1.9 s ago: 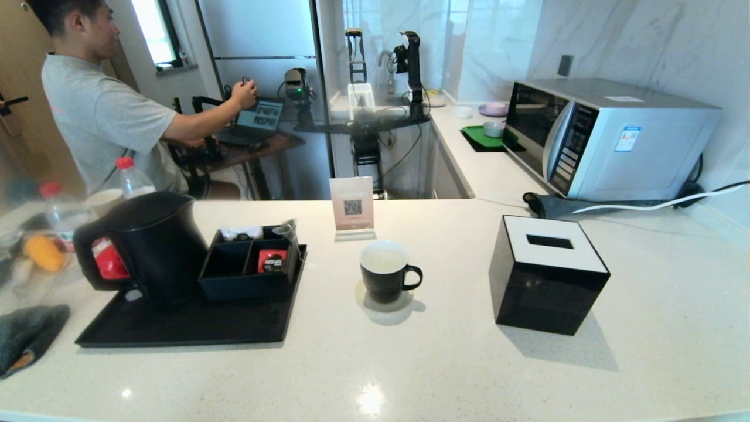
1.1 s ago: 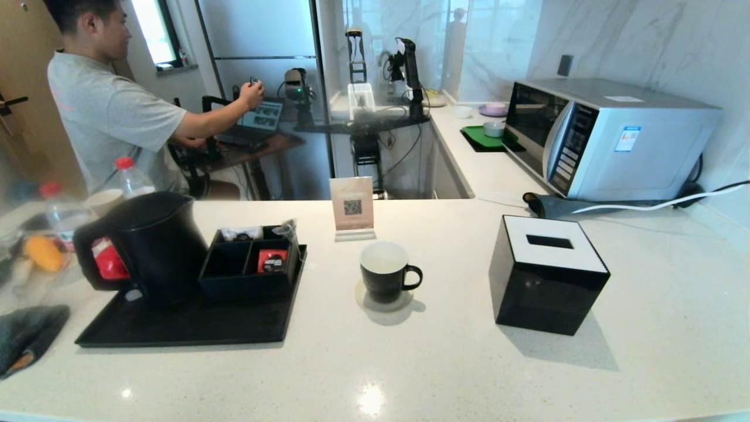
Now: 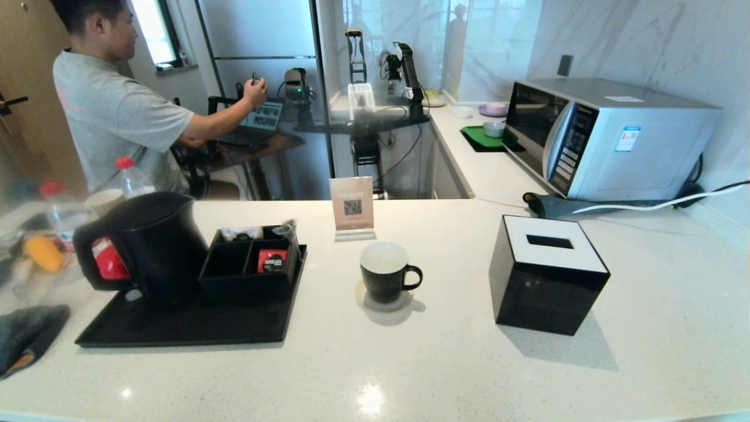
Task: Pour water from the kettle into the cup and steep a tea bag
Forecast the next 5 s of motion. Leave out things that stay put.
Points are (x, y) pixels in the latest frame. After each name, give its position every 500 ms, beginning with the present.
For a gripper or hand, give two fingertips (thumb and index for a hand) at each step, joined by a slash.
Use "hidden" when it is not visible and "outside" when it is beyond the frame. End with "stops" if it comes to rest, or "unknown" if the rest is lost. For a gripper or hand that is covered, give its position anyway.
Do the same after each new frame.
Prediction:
human hand on the right: (253, 80)/(264, 80) (254, 80)/(265, 81) (241, 75)/(251, 76) (221, 80)/(232, 81) (212, 90)/(224, 92) (209, 98)/(220, 100) (205, 104)/(217, 106) (202, 111)/(214, 112) (203, 114)/(216, 115) (209, 127)/(220, 129) (219, 168)/(226, 173)
robot's left gripper: outside outside outside outside outside/(1, 315) (32, 367)/(34, 366) (28, 329)/(31, 329) (28, 304)/(48, 298) (8, 309)/(69, 295) (21, 302)/(91, 286) (26, 292)/(99, 278)

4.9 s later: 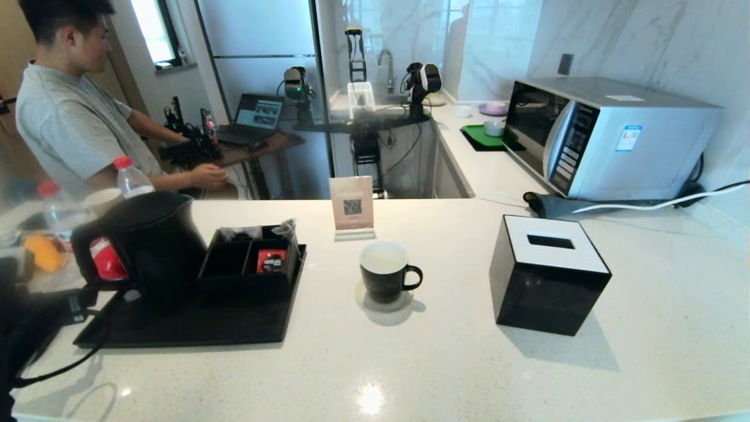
human hand on the left: (187, 141)/(198, 143) (193, 130)/(204, 128) (198, 120)/(210, 112) (199, 118)/(211, 110) (199, 118)/(211, 111) (199, 118)/(211, 111) (199, 118)/(211, 111) (199, 118)/(211, 111) (199, 118)/(211, 111) (199, 118)/(211, 111) (173, 103)/(180, 98)
robot's left gripper: (26, 294)/(98, 279) (28, 284)/(101, 271) (33, 276)/(105, 264) (39, 270)/(110, 259) (38, 261)/(109, 251) (37, 252)/(107, 243) (39, 250)/(109, 242) (40, 243)/(109, 236) (49, 240)/(117, 236) stops

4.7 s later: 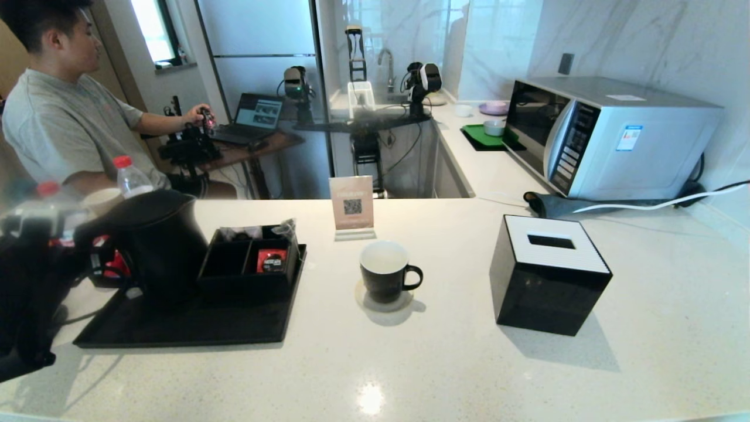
black electric kettle: (149, 249) (149, 249) (149, 249) (148, 249) (146, 250) (143, 251) (136, 249) (130, 248) (124, 248) (116, 248) (112, 247)
human hand on the left: (199, 118)/(211, 111) (160, 95)/(164, 91) (121, 71)/(118, 71) (91, 52)/(82, 55) (96, 54)/(88, 52) (100, 57)/(94, 51) (99, 62)/(93, 55) (98, 67)/(93, 59) (97, 71)/(94, 61) stops
robot's left gripper: (51, 238)/(119, 234) (54, 237)/(121, 234) (54, 237)/(121, 234) (73, 237)/(104, 235) (81, 237)/(97, 237) (83, 237)/(98, 236) (75, 228)/(91, 227) (60, 224)/(77, 223) (46, 221)/(64, 219) (28, 220)/(47, 218) (13, 220)/(34, 217)

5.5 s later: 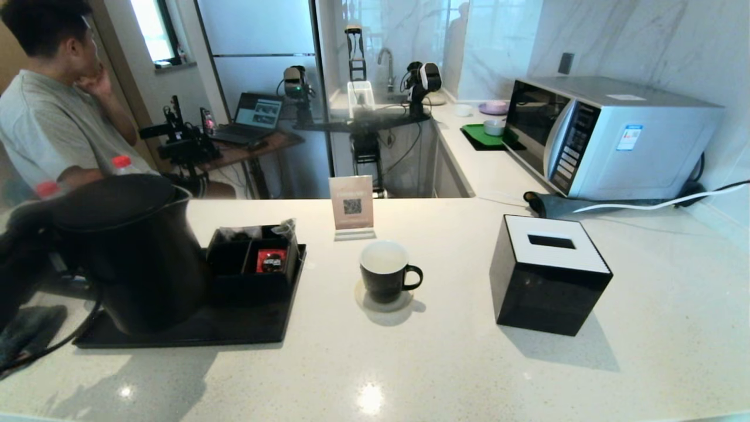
black electric kettle: (129, 252) (166, 264) (210, 272) (236, 271) (265, 267) (274, 274) (277, 277) (286, 273) (293, 273) (300, 270) (306, 266)
human hand on the left: (84, 82)/(77, 81) (92, 82)/(95, 71) (91, 98)/(89, 94) (89, 133)/(78, 137) (109, 162)/(100, 168) outside outside outside (172, 178)/(179, 184) outside (182, 173)/(190, 179)
robot's left gripper: (40, 216)/(61, 214) (90, 216)/(110, 216) (142, 211)/(160, 213) (168, 208)/(187, 211) (190, 211)/(209, 214) (195, 218)/(214, 221) (206, 218)/(224, 222) (219, 213)/(237, 217) (230, 215)/(247, 219) (243, 211)/(259, 217) (253, 206)/(268, 212)

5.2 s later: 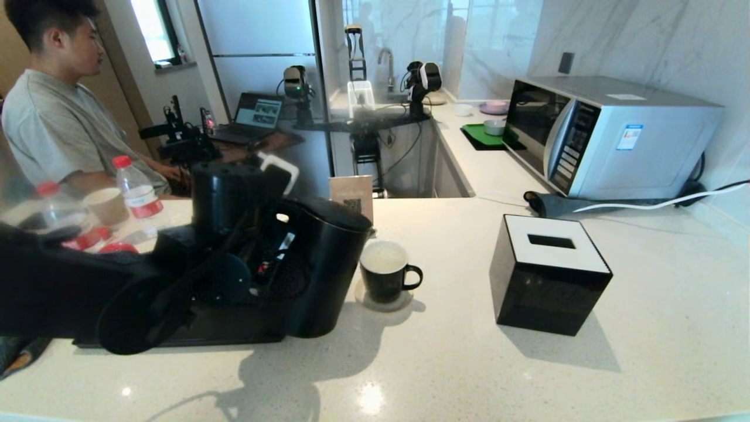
human hand on the right: outside outside outside outside outside outside outside (193, 186)/(204, 190) (202, 142)/(212, 145) (207, 116)/(217, 120) (207, 116)/(217, 120)
human hand on the left: (182, 173)/(190, 179) (182, 171)/(191, 177) (179, 169)/(188, 176) (185, 169)/(195, 175) (193, 170)/(205, 175) (200, 170)/(212, 175) (201, 172)/(213, 177) (197, 170)/(209, 175) (182, 168)/(192, 173) (173, 168)/(183, 172) (173, 168)/(182, 172)

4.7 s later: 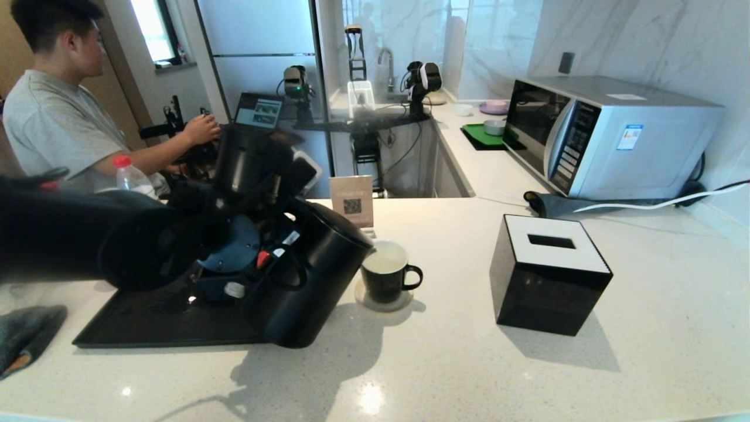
human hand on the right: (207, 116)/(217, 120) (207, 116)/(217, 121) (177, 109)/(186, 113) (151, 107)/(159, 109) (141, 107)/(149, 108) stops
human hand on the left: (173, 168)/(183, 172) (172, 168)/(182, 172) (161, 150)/(169, 153) (137, 125)/(144, 124) (123, 110)/(129, 106) stops

